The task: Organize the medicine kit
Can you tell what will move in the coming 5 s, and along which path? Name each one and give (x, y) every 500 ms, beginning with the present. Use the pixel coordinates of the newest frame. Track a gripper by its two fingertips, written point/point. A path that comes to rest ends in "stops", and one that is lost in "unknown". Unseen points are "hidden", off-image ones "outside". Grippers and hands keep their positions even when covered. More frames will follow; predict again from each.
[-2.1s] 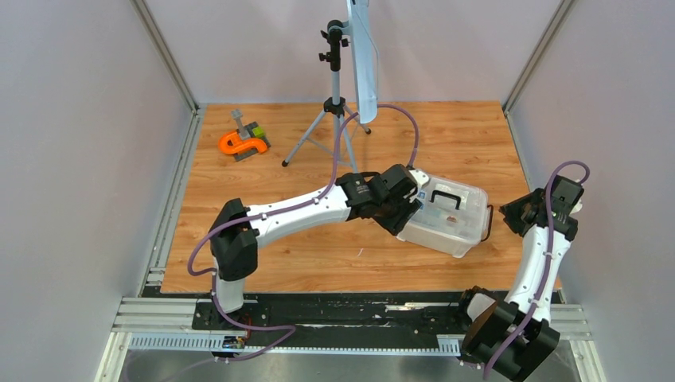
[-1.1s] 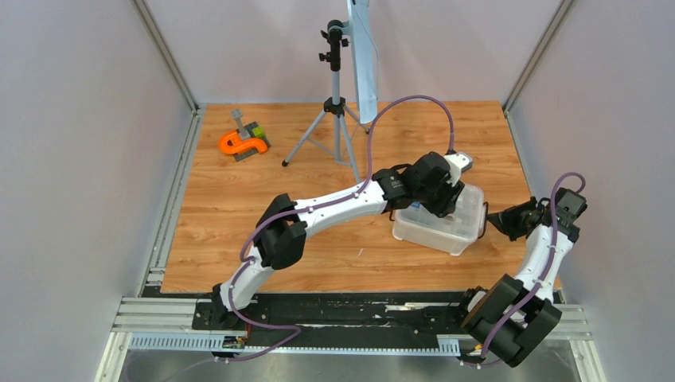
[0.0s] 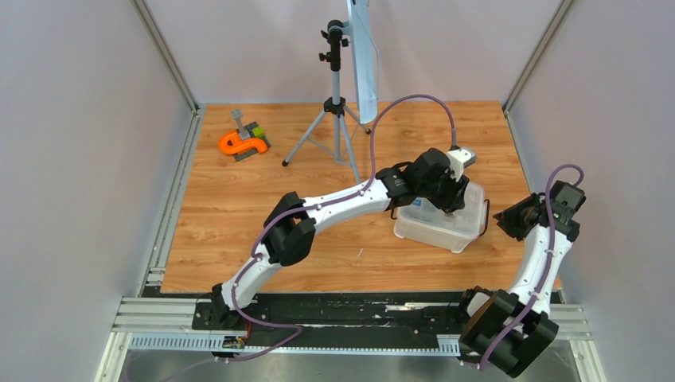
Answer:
clear plastic medicine box: (441, 212) (441, 212) (441, 212) (440, 212) (439, 207) (438, 195) (437, 186) (441, 186) (444, 187) stops
robot's left gripper: (455, 202)/(463, 209) (454, 201)/(463, 208) (454, 200)/(462, 206) (454, 200)/(463, 206) (453, 196)/(461, 201) (449, 185)/(458, 191) (448, 178)/(457, 184) (450, 179)/(458, 184) (459, 190)/(466, 196) stops
robot's right gripper: (496, 216)/(499, 221) (492, 209)/(496, 216) (488, 210)/(489, 213) (487, 210)/(488, 211) (482, 206)/(483, 208) (468, 204)/(470, 205) (454, 199)/(455, 200) (446, 186)/(448, 189) (458, 197)/(459, 197) (450, 223)/(451, 225) (455, 220)/(456, 221)

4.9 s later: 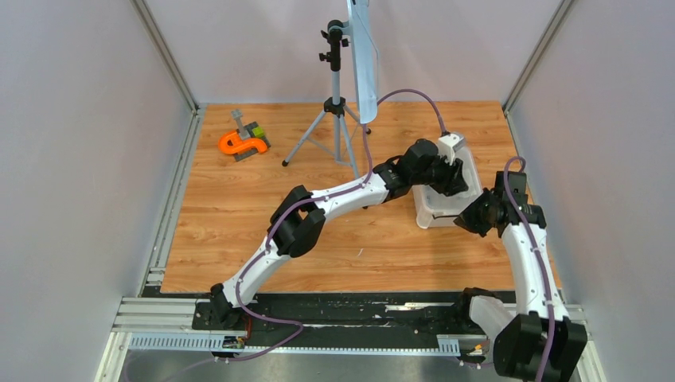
clear plastic medicine box: (446, 186) (444, 180) (443, 192) (437, 199) (431, 203) (425, 203) (422, 203) (417, 197) stops
robot's left gripper: (458, 190)/(466, 195) (456, 186)/(464, 191) (455, 192)/(463, 198) (445, 200)/(455, 207) (440, 200)/(457, 214) (433, 200)/(453, 216) (429, 200)/(445, 214) (424, 191)/(443, 213) (423, 189)/(438, 205) (392, 193)/(400, 201) (385, 189)/(392, 196)
robot's right gripper: (455, 219)/(456, 221) (457, 213)/(458, 214) (476, 178)/(476, 179) (469, 193)/(469, 194) (469, 193)/(469, 194) (469, 193)/(470, 194) (468, 194)/(469, 195) (468, 195)/(469, 196) (468, 195)/(468, 196) (438, 197)/(439, 198) (417, 203)/(418, 204)

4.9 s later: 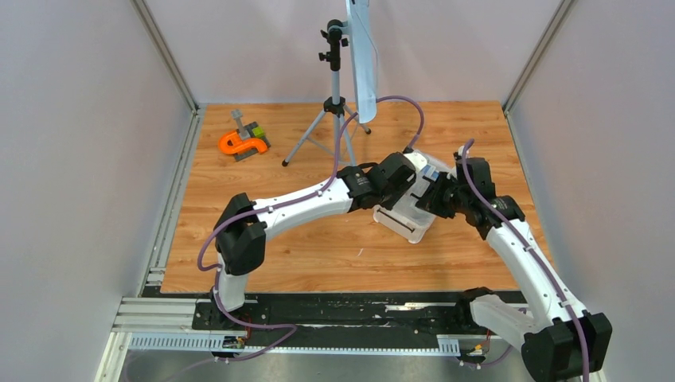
clear plastic medicine box: (417, 196) (417, 196) (417, 196) (417, 196) (417, 196) (417, 196) (417, 196) (419, 194) (421, 189) (425, 185) (428, 181)
robot's left gripper: (385, 189)/(392, 196) (389, 195)/(396, 200) (391, 196)/(398, 202) (392, 196)/(399, 202) (376, 209)/(384, 216) (381, 232)/(385, 235) (391, 226)/(391, 226) (395, 221)/(395, 221) (395, 214)/(395, 214) (396, 204)/(396, 204) (399, 196)/(399, 196)
robot's right gripper: (417, 204)/(418, 204) (414, 204)/(415, 204) (415, 206)/(417, 207) (418, 187)/(420, 188) (412, 195)/(414, 195) (406, 197)/(407, 197) (404, 195)/(405, 195) (402, 192)/(403, 193) (401, 192)/(402, 192) (408, 192)/(410, 193) (457, 153)/(458, 153)

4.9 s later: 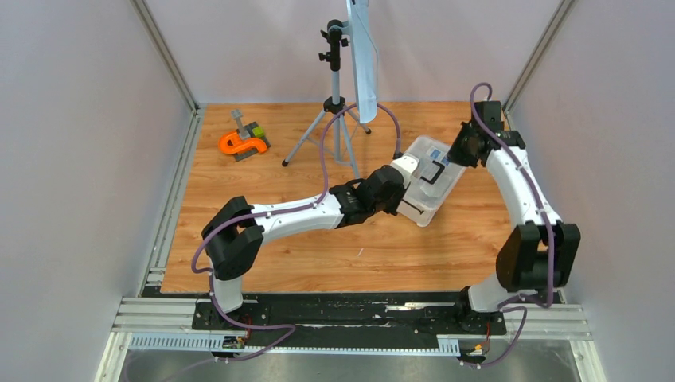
clear plastic medicine box: (428, 181) (428, 181) (429, 180) (433, 180) (436, 181) (434, 180) (431, 179) (418, 194) (405, 208) stops
robot's left gripper: (399, 196)/(399, 196) (395, 202)/(395, 202) (399, 202)/(399, 202) (405, 202)/(405, 202) (408, 206)/(408, 206) (397, 195)/(397, 195) (387, 197)/(387, 197) (376, 218)/(376, 218) (352, 221)/(352, 221) (338, 234)/(338, 234) (347, 222)/(347, 222)
robot's right gripper: (450, 159)/(451, 160) (458, 140)/(459, 141) (446, 143)/(447, 144) (436, 137)/(437, 137) (431, 136)/(432, 136) (423, 156)/(425, 156) (471, 135)/(472, 136) (453, 177)/(454, 178) (449, 203)/(450, 204) (462, 191)/(468, 195) (446, 201)/(453, 209)

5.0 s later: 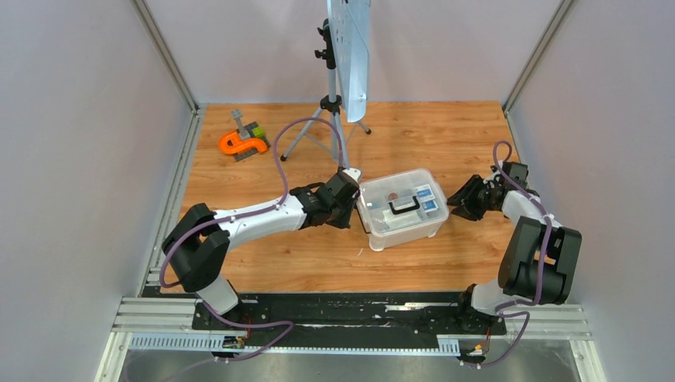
clear plastic medicine box: (404, 209) (404, 209) (404, 209) (404, 209) (403, 209) (392, 219) (385, 225) stops
robot's left gripper: (347, 221)/(347, 221) (351, 216)/(351, 216) (349, 216)/(349, 216) (379, 208)/(382, 210) (413, 191)/(423, 198) (392, 203)/(401, 210) (378, 215)/(388, 222) (383, 213)/(391, 219) (386, 211)/(394, 216) (391, 208)/(399, 213) (394, 209)/(401, 214)
robot's right gripper: (445, 202)/(452, 210) (439, 203)/(439, 205) (445, 210)/(447, 213) (461, 188)/(467, 195) (452, 183)/(457, 189) (436, 192)/(440, 195) (430, 215)/(437, 222) (427, 231)/(433, 240) (424, 224)/(430, 232) (420, 228)/(422, 231) (423, 227)/(424, 228)

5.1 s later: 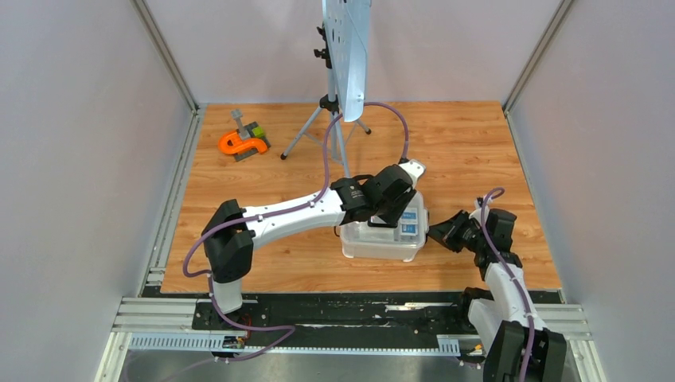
robot's left gripper: (395, 211)/(401, 216) (399, 211)/(406, 216) (404, 211)/(410, 216) (409, 211)/(415, 216) (409, 211)/(415, 216) (411, 211)/(417, 215) (412, 211)/(417, 215) (412, 211)/(418, 215) (412, 211)/(418, 215) (412, 211)/(418, 215) (400, 220)/(406, 224)
robot's right gripper: (425, 228)/(425, 229) (428, 226)/(429, 227) (431, 222)/(432, 223) (434, 217)/(435, 218) (430, 218)/(431, 219) (423, 218)/(430, 222) (424, 215)/(431, 220) (426, 219)/(427, 219) (425, 219)/(428, 221) (429, 217)/(433, 220) (430, 217)/(431, 217)

